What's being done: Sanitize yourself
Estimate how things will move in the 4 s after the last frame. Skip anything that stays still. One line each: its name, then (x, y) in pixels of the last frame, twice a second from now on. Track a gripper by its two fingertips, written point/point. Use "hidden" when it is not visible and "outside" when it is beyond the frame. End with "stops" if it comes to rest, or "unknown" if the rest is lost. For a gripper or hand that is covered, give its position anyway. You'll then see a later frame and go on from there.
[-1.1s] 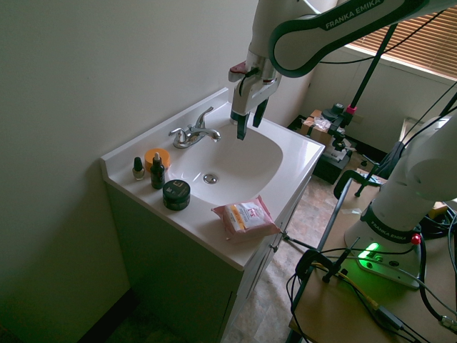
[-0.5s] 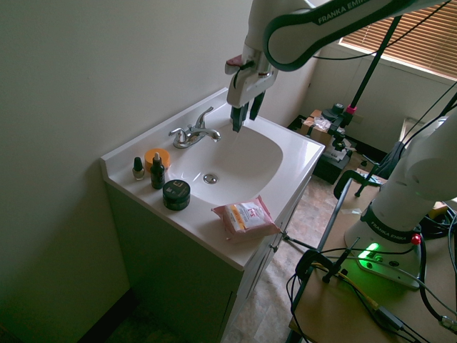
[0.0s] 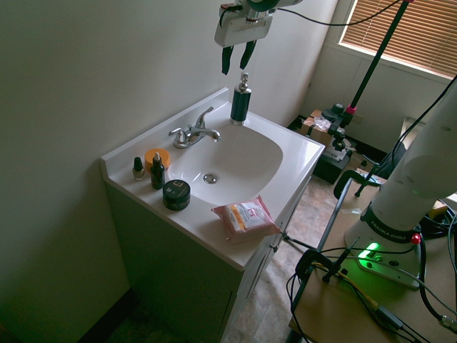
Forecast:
robot gripper: (225, 74)/(242, 69) (234, 67)/(243, 65) (242, 72)/(247, 71) (249, 77)/(251, 77) (246, 71)/(249, 72) (242, 77)/(244, 77) (240, 74)/(242, 75) (235, 76)/(237, 77) (230, 105)/(233, 105)

